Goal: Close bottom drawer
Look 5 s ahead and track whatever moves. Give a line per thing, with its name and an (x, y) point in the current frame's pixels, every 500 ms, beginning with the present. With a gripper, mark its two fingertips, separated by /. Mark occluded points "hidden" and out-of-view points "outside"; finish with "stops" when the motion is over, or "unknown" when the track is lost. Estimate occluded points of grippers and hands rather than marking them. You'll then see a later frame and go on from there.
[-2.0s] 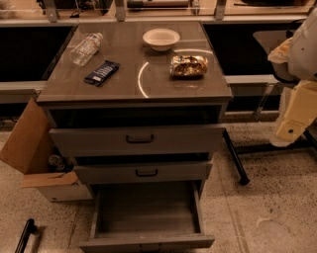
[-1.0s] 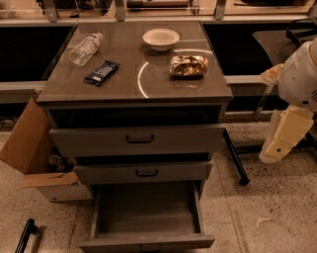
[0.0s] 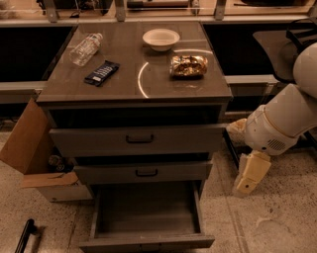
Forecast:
robot gripper with yellow fingers: (227, 128)/(238, 194) (216, 137)/(227, 200) (203, 157)/(214, 216) (188, 182)/(199, 236) (182, 191)/(194, 243) (181, 201)/(191, 248) (177, 214)/(188, 251) (176, 218)/(187, 251) (173, 229)/(186, 251) (177, 242)/(185, 251) (181, 250)/(186, 251)

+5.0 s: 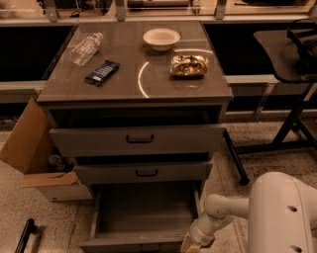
gray bottom drawer: (147, 217) (147, 217) (147, 215) (147, 214) (147, 212) (147, 210) (147, 207) (147, 201) (147, 199) (147, 197) (146, 196)
robot gripper with yellow fingers: (181, 250)/(186, 251) (183, 251)/(187, 251) (183, 251)/(187, 251) (184, 249)/(188, 251) (185, 246)/(189, 250) (185, 241)/(189, 245) (185, 236)/(189, 240) (185, 226)/(188, 230) (186, 218)/(189, 222) (186, 210)/(189, 215) (186, 205)/(189, 210)

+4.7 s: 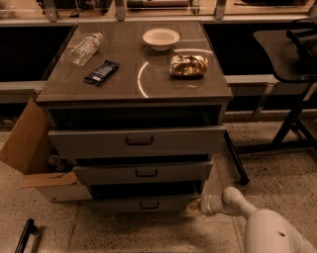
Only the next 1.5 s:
robot gripper with yellow fingers: (187, 208)/(189, 212) (186, 204)/(189, 208) (185, 201)/(188, 205) (184, 200)/(187, 204)

